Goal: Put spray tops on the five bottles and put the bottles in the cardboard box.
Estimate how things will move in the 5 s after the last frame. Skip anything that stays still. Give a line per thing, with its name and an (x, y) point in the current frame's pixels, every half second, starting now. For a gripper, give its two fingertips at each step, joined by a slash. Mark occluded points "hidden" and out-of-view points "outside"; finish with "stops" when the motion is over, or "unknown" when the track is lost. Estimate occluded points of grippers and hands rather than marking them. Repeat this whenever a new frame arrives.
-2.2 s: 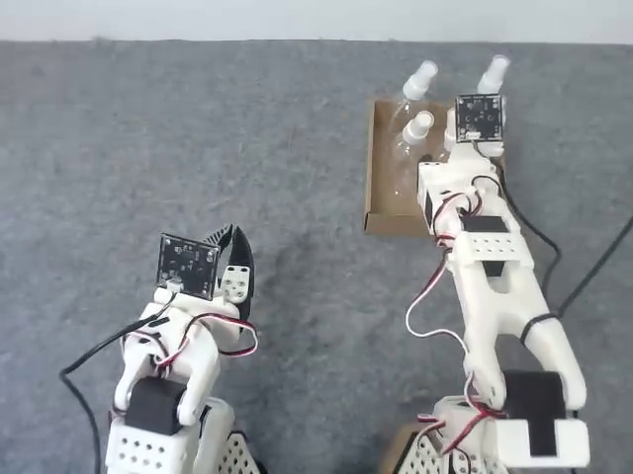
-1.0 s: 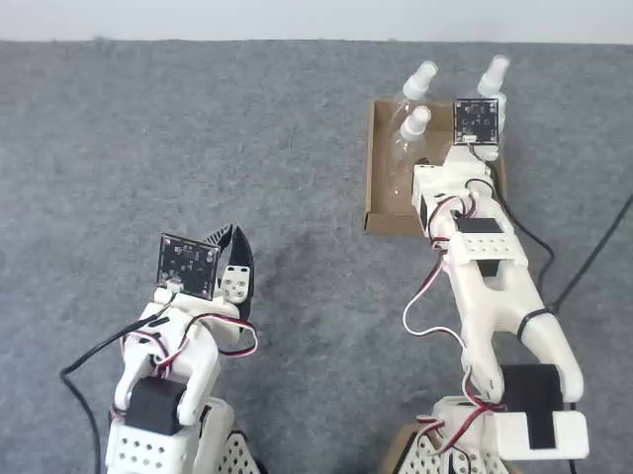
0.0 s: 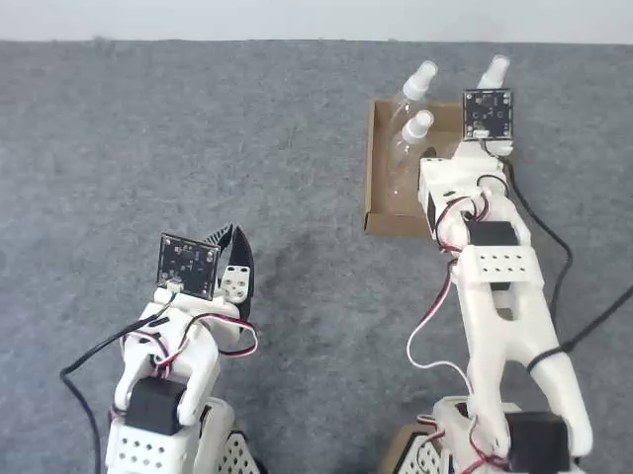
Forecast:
left gripper: (232, 224)/(237, 225) (232, 224)/(237, 225) (215, 223)/(221, 224) (208, 234)/(214, 235) (204, 261)/(210, 262) (192, 267)/(198, 268) (197, 286)/(203, 287) (189, 292)/(195, 292) (176, 302)/(183, 302) stops
right gripper: (430, 147)/(469, 151) (441, 152)/(481, 155) (442, 206)/(463, 206) (434, 271)/(443, 270) (430, 293)/(438, 291) (427, 313)/(435, 311) (426, 325)/(434, 322) stops

